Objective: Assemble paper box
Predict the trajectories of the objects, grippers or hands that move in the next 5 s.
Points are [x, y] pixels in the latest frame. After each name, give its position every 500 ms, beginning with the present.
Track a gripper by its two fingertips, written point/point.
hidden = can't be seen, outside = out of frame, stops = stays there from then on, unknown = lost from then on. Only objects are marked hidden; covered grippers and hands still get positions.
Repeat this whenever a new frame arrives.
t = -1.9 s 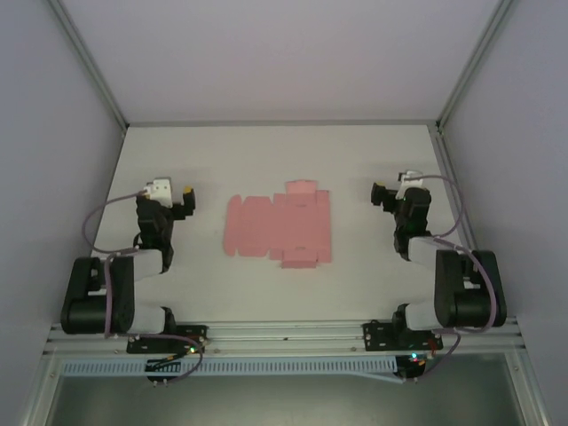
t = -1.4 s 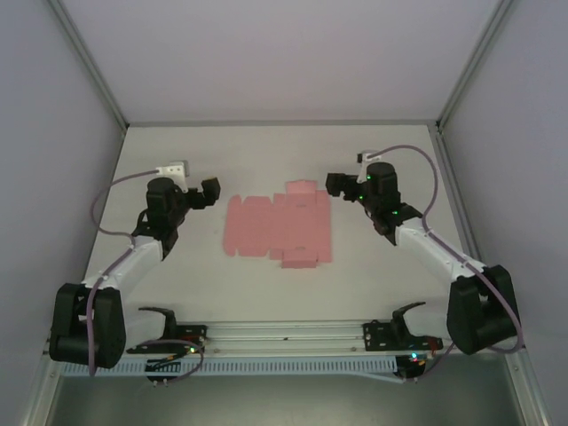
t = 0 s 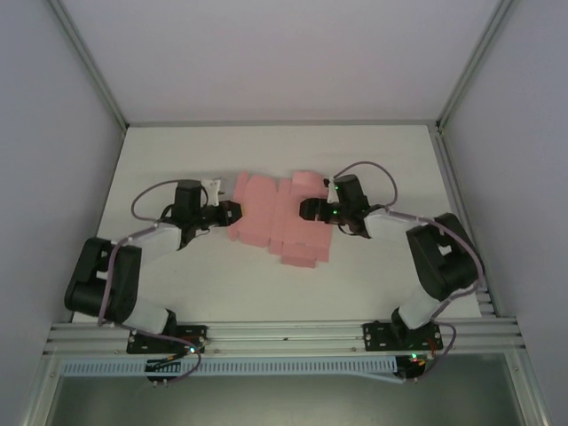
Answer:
pink paper box: [281, 217] [282, 192] [283, 171] [279, 190] [282, 220] [290, 242] [288, 242] [286, 241] [279, 236] [278, 228] [280, 222]
robot's left gripper: [244, 208]/[245, 208] [238, 183]/[238, 183] [231, 182]/[232, 182] [214, 177]/[231, 183] [186, 193]/[216, 187] [208, 180]/[236, 177] [234, 182]/[259, 187] [247, 186]/[272, 197] [243, 188]/[274, 186] [205, 186]/[235, 181] [210, 200]/[233, 195]
robot's right gripper: [301, 206]/[320, 208] [337, 184]/[354, 185] [334, 180]/[338, 176] [326, 184]/[326, 184] [311, 216]/[311, 216] [303, 207]/[303, 207] [301, 204]/[301, 204] [301, 206]/[302, 206] [301, 205]/[301, 205] [308, 198]/[308, 197] [309, 196]/[309, 196]

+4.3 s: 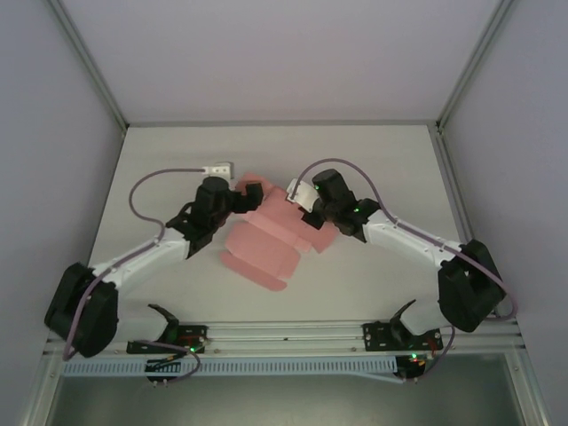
pink paper box: [277, 231] [280, 223] [281, 222] [283, 221] [285, 221] [289, 224] [292, 227] [295, 231] [298, 235] [301, 239] [300, 239]
robot's left gripper: [227, 186]/[257, 183] [192, 200]/[219, 193] [233, 200]/[252, 202] [245, 198]/[269, 202] [235, 205]/[261, 209] [196, 198]/[223, 192] [212, 187]/[235, 183] [247, 203]/[262, 209] [260, 211]/[273, 223] [271, 215]/[278, 222] [270, 222]/[279, 230]

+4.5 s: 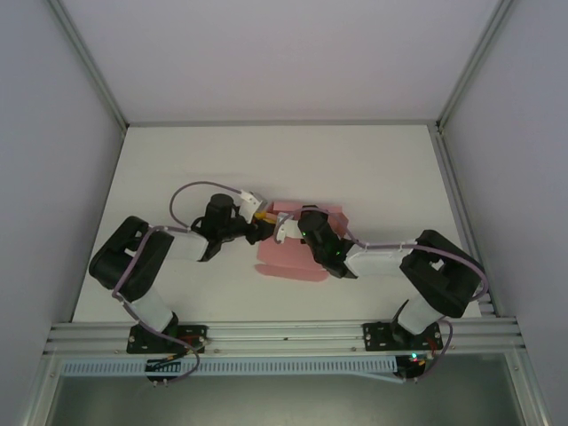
pink paper box: [301, 239] [300, 239] [298, 240] [297, 241] [291, 234] [284, 228] [278, 222] [277, 222] [277, 223] [276, 224] [269, 225]
robot's left gripper: [271, 215]/[279, 222] [270, 222]/[279, 230] [272, 217]/[280, 223] [280, 212]/[280, 213] [275, 208]/[275, 208] [263, 199]/[263, 199] [255, 196]/[255, 196] [251, 196]/[251, 196] [246, 194]/[246, 194] [255, 198]/[255, 198] [269, 193]/[269, 193]
robot's right gripper: [303, 206]/[303, 206] [306, 206]/[306, 206] [305, 208]/[305, 208] [307, 209]/[307, 209] [302, 208]/[302, 208] [296, 209]/[314, 183] [324, 169]/[358, 155] [310, 199]/[333, 185] [312, 209]/[335, 194] [317, 200]/[318, 198] [312, 217]/[312, 216]

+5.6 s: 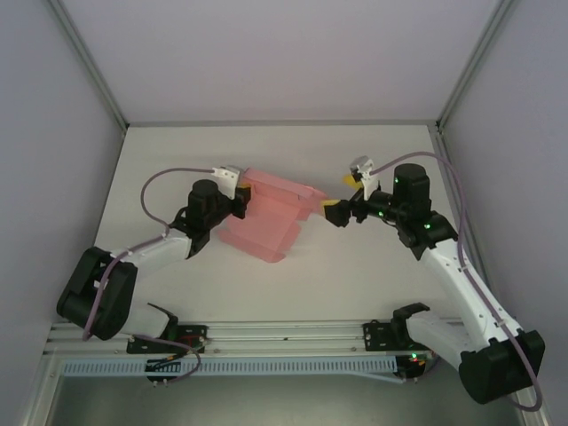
pink paper box: [270, 214] [270, 219] [272, 219] [270, 216] [271, 215] [269, 217] [267, 215] [268, 214] [271, 214] [275, 211] [280, 208]
robot's left gripper: [251, 186]/[251, 186] [251, 194]/[251, 194] [256, 196]/[256, 196] [249, 194]/[249, 194] [248, 194]/[248, 194] [250, 194]/[250, 194] [247, 194]/[247, 194] [245, 193]/[245, 193] [250, 193]/[250, 193] [251, 193]/[251, 193] [255, 196]/[255, 196]
robot's right gripper: [322, 200]/[342, 178] [306, 195]/[328, 179] [294, 192]/[319, 176] [315, 195]/[344, 183] [311, 212]/[339, 201] [295, 203]/[322, 189] [296, 202]/[324, 188] [335, 191]/[365, 182] [316, 200]/[338, 188] [292, 210]/[308, 195] [303, 188]/[304, 187]

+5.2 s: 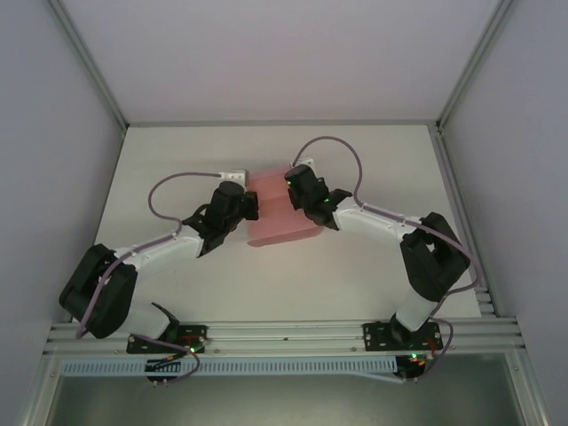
pink paper box: [281, 207] [282, 207] [275, 210] [275, 210] [278, 209] [284, 203] [288, 201] [275, 208] [258, 220] [267, 229] [272, 227]
robot's left gripper: [254, 193]/[254, 193] [255, 192]/[255, 192] [248, 194]/[248, 194] [248, 195]/[248, 195] [250, 195]/[250, 195] [255, 192]/[255, 192] [261, 191]/[261, 191] [252, 187]/[252, 187] [263, 182]/[263, 182] [284, 217]/[284, 217] [305, 205]/[295, 222]
robot's right gripper: [304, 183]/[306, 183] [306, 182]/[308, 182] [284, 196]/[308, 182] [298, 191]/[316, 180] [295, 189]/[304, 184] [304, 180]/[305, 179] [315, 178]/[316, 178] [288, 185]/[314, 174] [345, 185]/[374, 189] [364, 200]/[392, 208] [364, 204]/[392, 213]

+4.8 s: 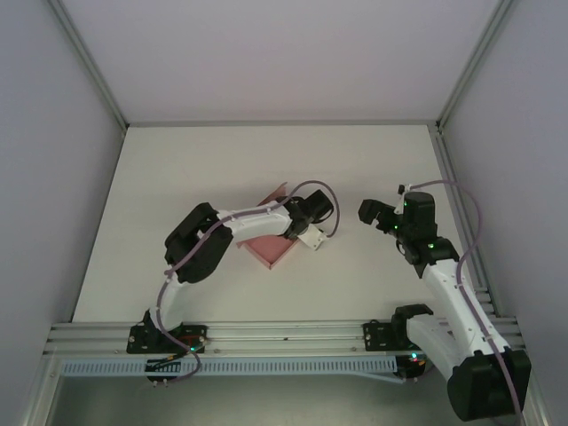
pink paper box: [272, 227] [272, 227] [272, 227] [272, 227] [282, 209] [285, 214] [285, 213] [285, 208] [286, 202] [284, 194] [283, 189]
robot's left gripper: [299, 215]/[291, 226] [312, 178]/[306, 212] [217, 160]/[251, 167] [185, 185]/[219, 179] [185, 188]/[218, 181] [213, 185]/[243, 190] [247, 179]/[265, 194] [256, 188]/[263, 196] [263, 187]/[263, 187] [263, 171]/[263, 171] [263, 175]/[263, 175]
robot's right gripper: [366, 203]/[394, 212] [354, 202]/[380, 210] [299, 210]/[321, 206] [288, 219]/[297, 216] [306, 219]/[306, 219] [291, 216]/[321, 216] [303, 194]/[329, 181] [305, 195]/[314, 186] [311, 190]/[311, 189] [308, 169]/[308, 169] [305, 173]/[306, 173]

